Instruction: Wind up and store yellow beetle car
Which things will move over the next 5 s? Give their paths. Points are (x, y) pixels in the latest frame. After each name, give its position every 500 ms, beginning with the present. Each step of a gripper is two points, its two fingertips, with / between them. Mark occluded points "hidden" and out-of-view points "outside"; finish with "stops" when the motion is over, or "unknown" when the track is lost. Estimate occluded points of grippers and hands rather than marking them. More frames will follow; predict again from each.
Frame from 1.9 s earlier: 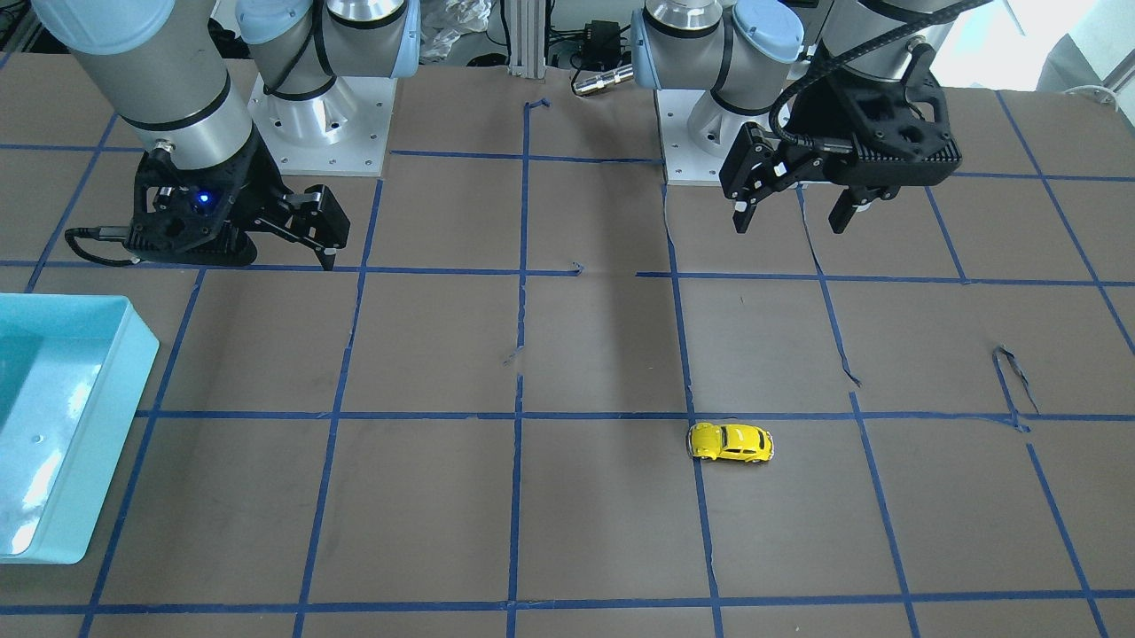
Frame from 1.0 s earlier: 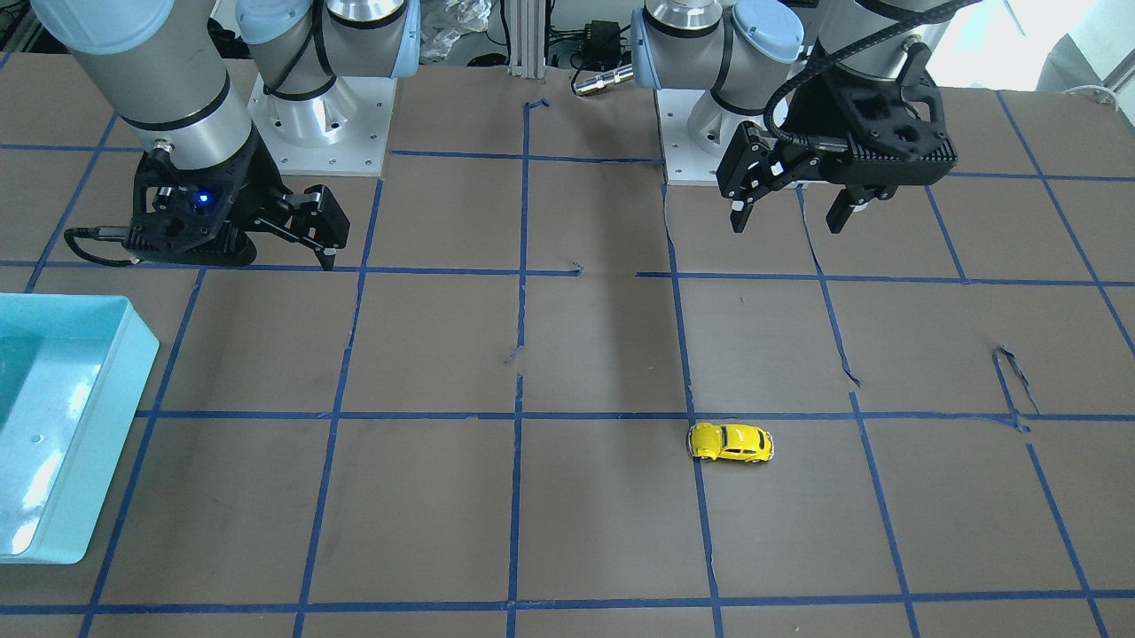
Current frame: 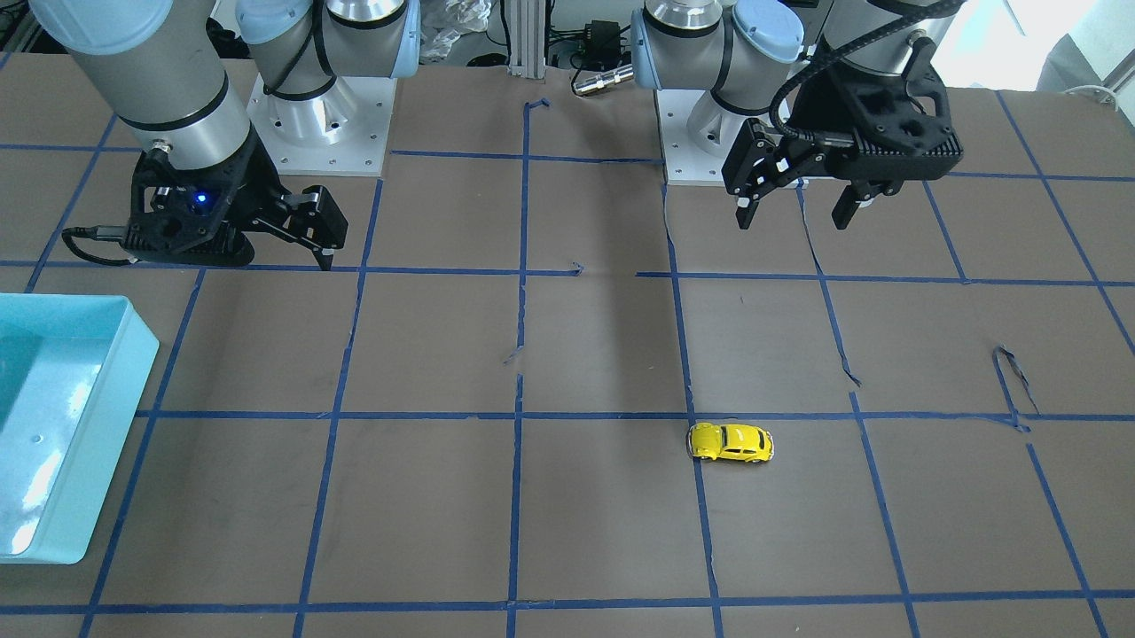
robot's left gripper: (831, 222)/(744, 223) (825, 228)/(738, 225) (819, 238)/(732, 231) (821, 240)/(733, 232) (824, 240)/(736, 232) (821, 267)/(734, 249) (778, 349)/(712, 306) (747, 416)/(719, 353) (731, 458)/(725, 395) (729, 472)/(724, 411) (734, 468)/(725, 407)
robot's right gripper: (325, 263)/(239, 259) (324, 261)/(236, 257) (301, 247)/(210, 238) (300, 258)/(208, 249) (324, 220)/(234, 215) (325, 217)/(236, 212) (326, 217)/(237, 212) (328, 225)/(241, 221) (342, 231)/(258, 230) (332, 234)/(246, 231) (325, 232)/(238, 228)

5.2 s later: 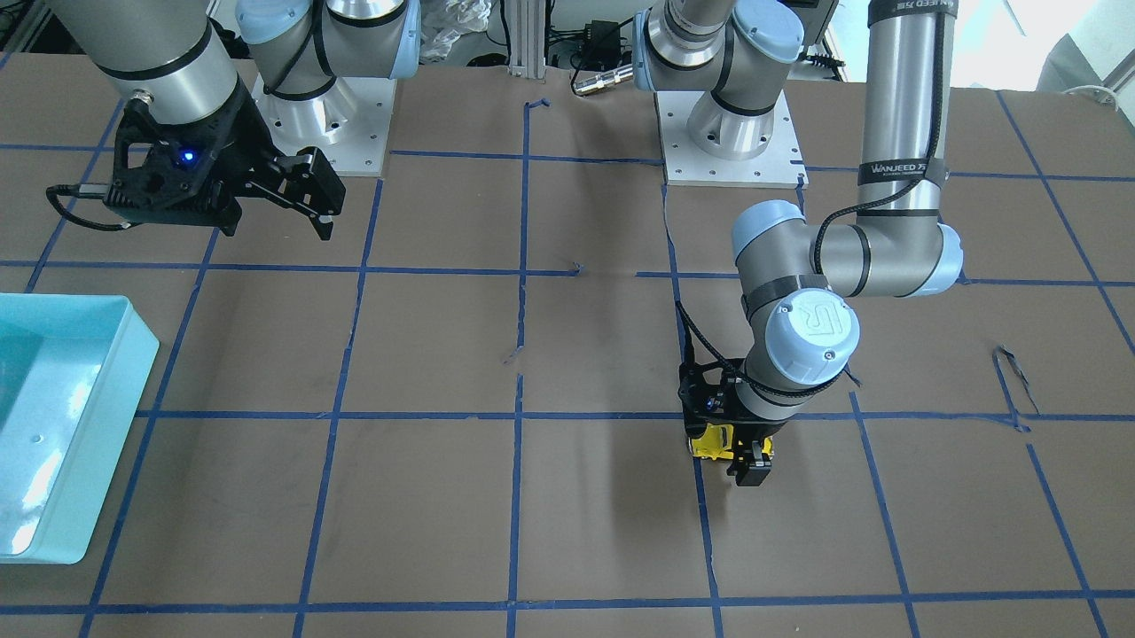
yellow beetle toy car: (731, 443) (731, 443) (749, 444) (778, 445) (816, 446) (759, 450) (650, 454) (540, 459) (241, 473) (181, 476) (171, 478)
robot's left gripper: (732, 465)/(723, 405) (731, 459)/(725, 412) (739, 452)/(735, 423) (774, 456)/(768, 427) (820, 458)/(812, 430) (846, 457)/(838, 427) (857, 468)/(841, 414) (848, 472)/(823, 411) (794, 406)/(752, 342) (806, 311)/(724, 270) (817, 247)/(728, 234)
robot's right gripper: (324, 230)/(236, 227) (323, 227)/(236, 223) (324, 225)/(236, 221) (323, 225)/(235, 221) (318, 226)/(230, 221) (316, 222)/(228, 217) (315, 222)/(227, 216) (312, 222)/(224, 216) (311, 223)/(223, 216) (307, 228)/(219, 221) (266, 279)/(175, 267)

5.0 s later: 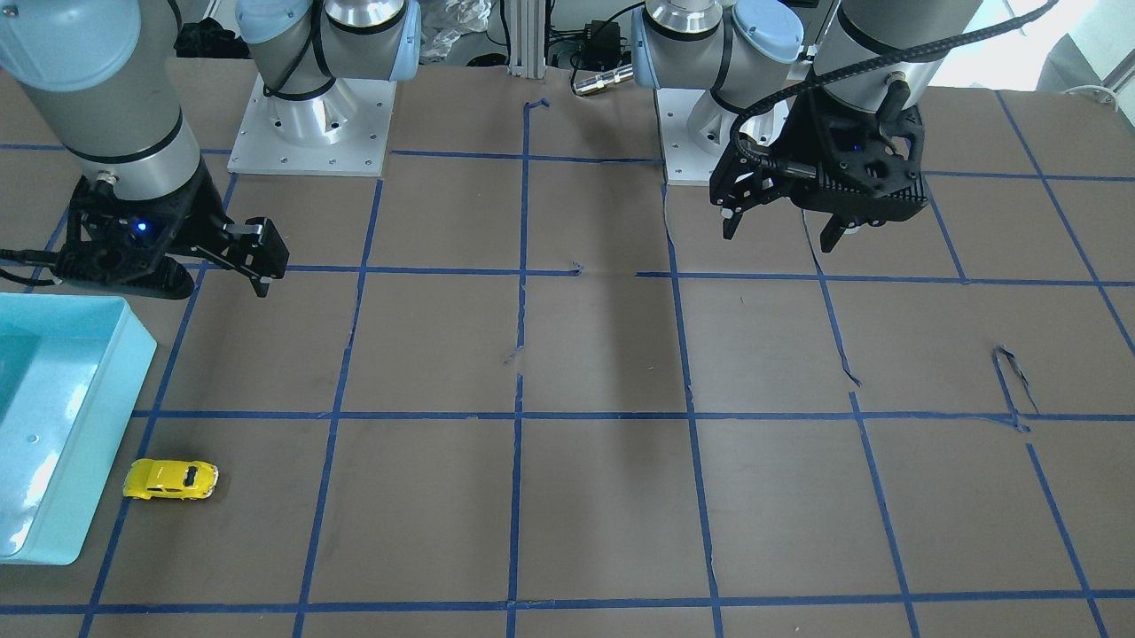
yellow beetle toy car: (170, 478) (170, 478) (170, 478) (170, 478) (170, 478) (163, 476) (152, 473) (141, 470) (81, 442) (18, 412) (5, 412)
robot's left gripper: (817, 245)/(729, 233) (835, 216)/(747, 218) (867, 213)/(776, 222) (880, 216)/(788, 226) stops
robot's right gripper: (264, 284)/(172, 273) (223, 340)/(128, 356) (208, 379)/(132, 426) (197, 401)/(145, 461) (192, 428)/(145, 490) (196, 441)/(152, 502) (192, 458)/(163, 498) (158, 457)/(131, 493) (84, 421)/(51, 461) outside outside

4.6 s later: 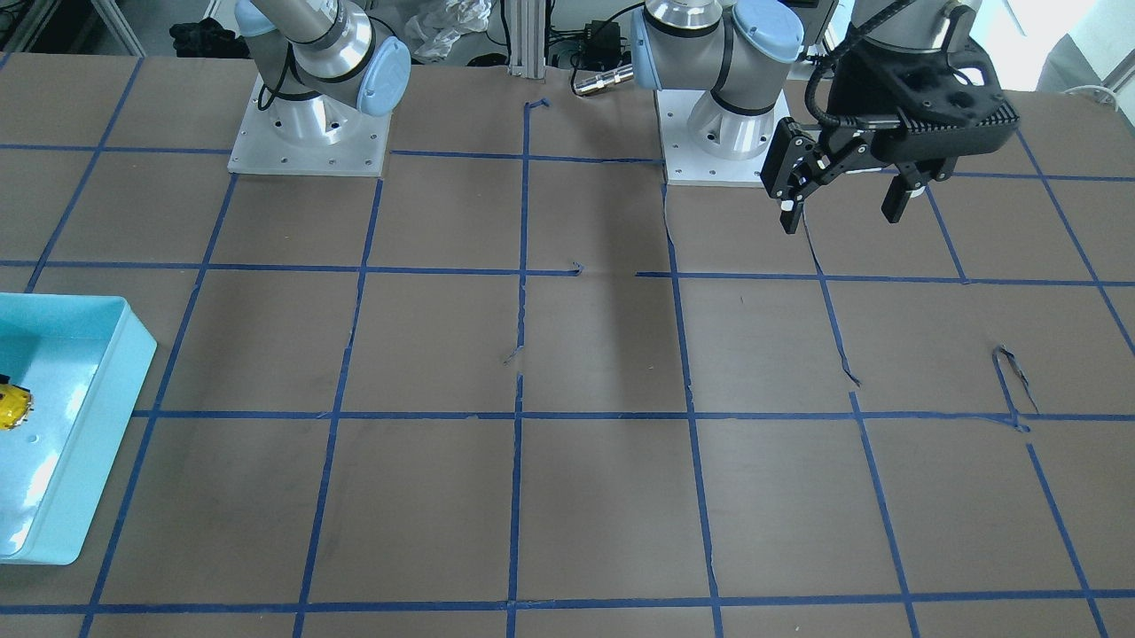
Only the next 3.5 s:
yellow beetle toy car: (2, 404) (6, 414) (12, 424) (21, 426) (30, 428) stops
robot's right gripper: outside (2, 397)/outside (17, 411)/outside (1, 383)/outside (0, 312)/outside (95, 295)/outside (209, 267)/(114, 258) (268, 246)/(174, 243)

